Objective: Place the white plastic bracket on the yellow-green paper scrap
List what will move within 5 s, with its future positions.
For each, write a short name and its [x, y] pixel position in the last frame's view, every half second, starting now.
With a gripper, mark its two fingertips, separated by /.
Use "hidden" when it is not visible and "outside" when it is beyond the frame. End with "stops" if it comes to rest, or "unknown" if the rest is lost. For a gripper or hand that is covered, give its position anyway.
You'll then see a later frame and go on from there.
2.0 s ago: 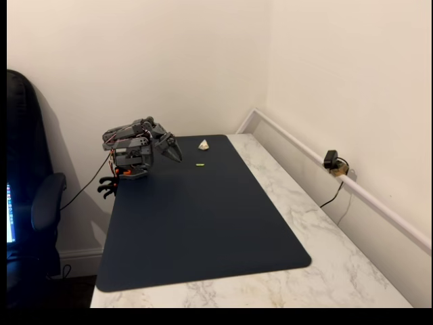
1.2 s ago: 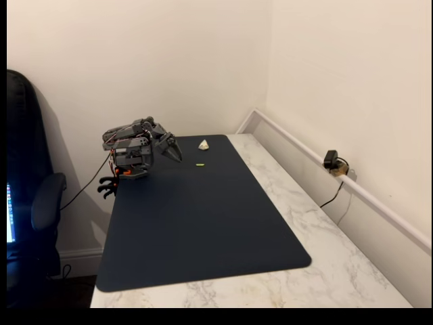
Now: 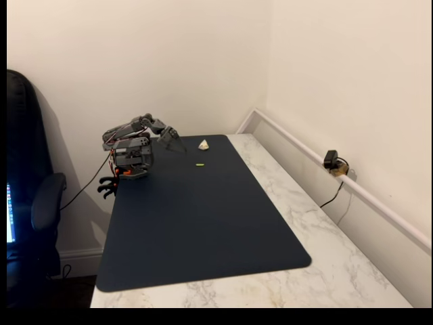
grey robot gripper: [185, 153]/[187, 152] [194, 139]/[196, 136] [202, 135]/[204, 131] [206, 140]/[210, 136] [203, 144]/[207, 140] [201, 144]/[204, 140] [201, 141]/[206, 134] [200, 143]/[205, 136] [199, 147]/[203, 141] [198, 149]/[203, 143] [200, 151]/[205, 145]

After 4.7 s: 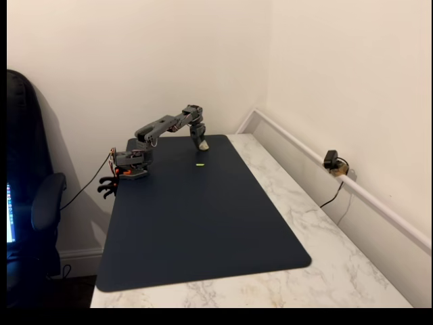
white plastic bracket: [204, 146] [202, 146] [202, 144] [202, 142] [202, 137] [202, 135] [202, 141] [201, 149] [200, 155] [200, 158] [199, 161]
grey robot gripper: [198, 150]/[204, 144] [201, 151]/[205, 146] [202, 149]/[206, 144] [202, 147]/[206, 142] [201, 143]/[206, 137] [200, 140]/[207, 134] [200, 147]/[207, 141] [199, 155]/[206, 149] [198, 161]/[206, 156] [197, 163]/[205, 158] [196, 164]/[205, 159]

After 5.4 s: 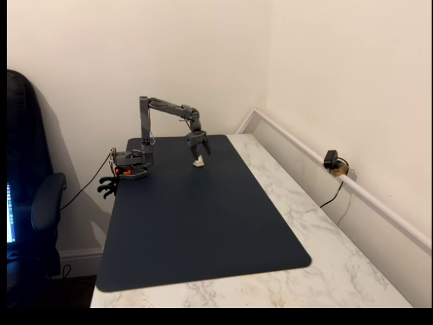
grey robot gripper: [198, 160]/[210, 154] [200, 149]/[204, 147] [193, 146]/[196, 144] [188, 145]/[190, 143] [187, 147]/[189, 145] [188, 149]/[189, 148] [188, 154]/[190, 153] [189, 158]/[190, 157] stops

